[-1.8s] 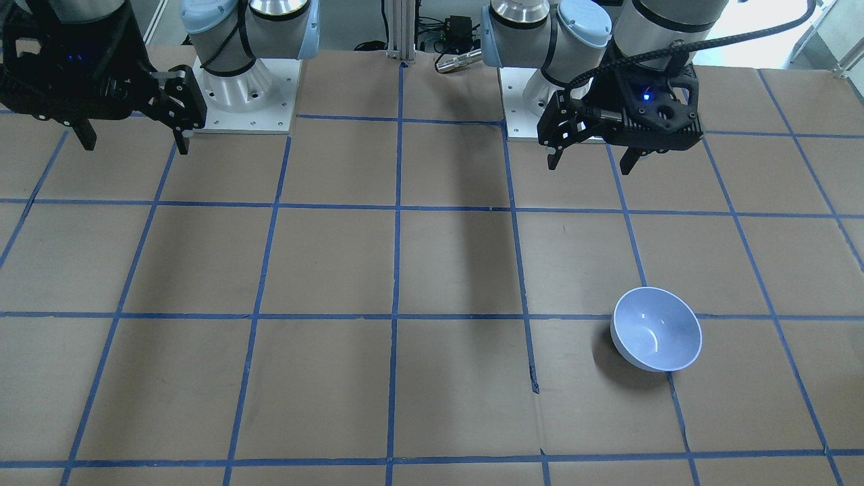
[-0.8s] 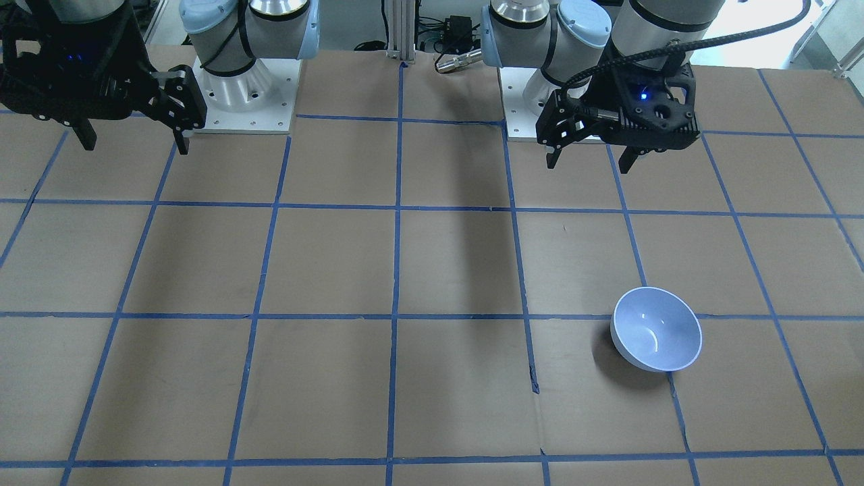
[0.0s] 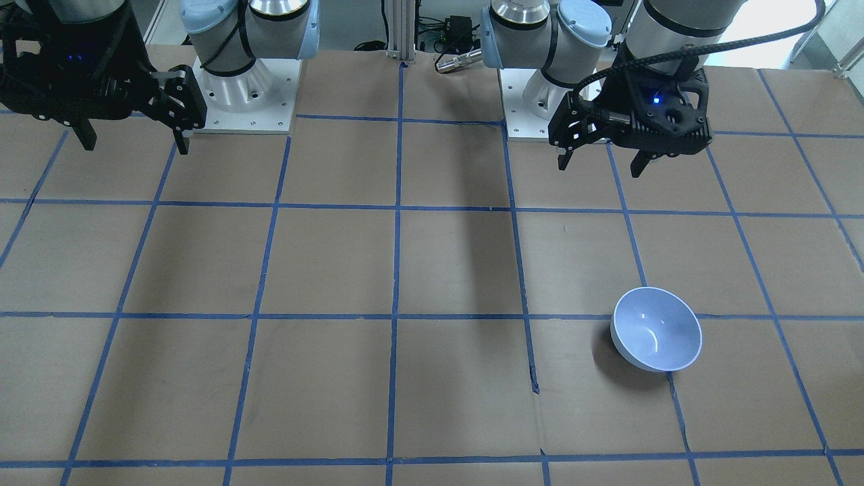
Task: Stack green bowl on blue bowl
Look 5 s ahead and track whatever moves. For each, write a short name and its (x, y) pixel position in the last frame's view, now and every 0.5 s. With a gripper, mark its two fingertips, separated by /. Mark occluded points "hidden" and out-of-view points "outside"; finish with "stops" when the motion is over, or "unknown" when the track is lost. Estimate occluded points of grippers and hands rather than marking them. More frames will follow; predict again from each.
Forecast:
robot's left gripper: (630, 174)/(564, 168) (694, 190)/(629, 176) (782, 212)/(722, 186) (863, 245)/(808, 213) outside/(850, 237) outside outside outside outside outside outside

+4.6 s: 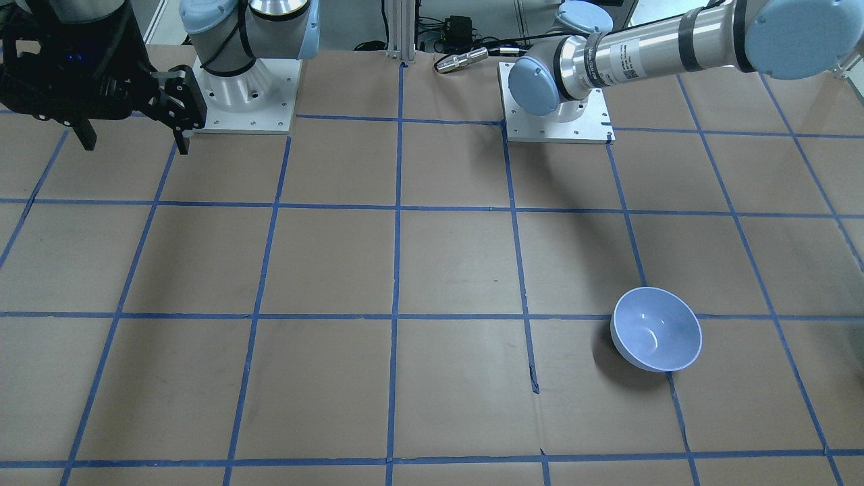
robot's left gripper: outside outside outside outside outside outside outside outside outside (852, 317)/(850, 314) (749, 293)/(748, 290)

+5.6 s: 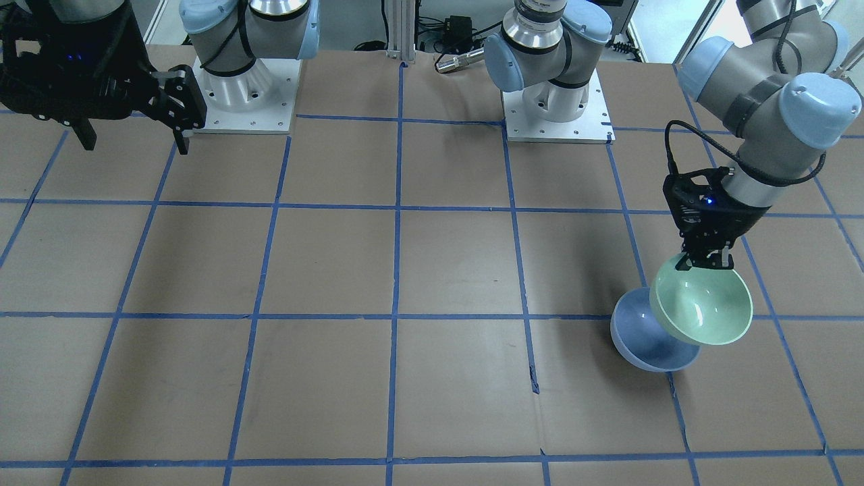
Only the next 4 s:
green bowl: (701, 300) (687, 308) (673, 316) (661, 323) stops
robot's left gripper: (679, 267)/(679, 265) (657, 272)/(657, 270) (656, 283)/(648, 261) (670, 292)/(649, 250) (663, 278)/(632, 235) (647, 245)/(601, 205) (642, 217)/(583, 193) (619, 189)/(555, 180) (590, 161)/(527, 157)

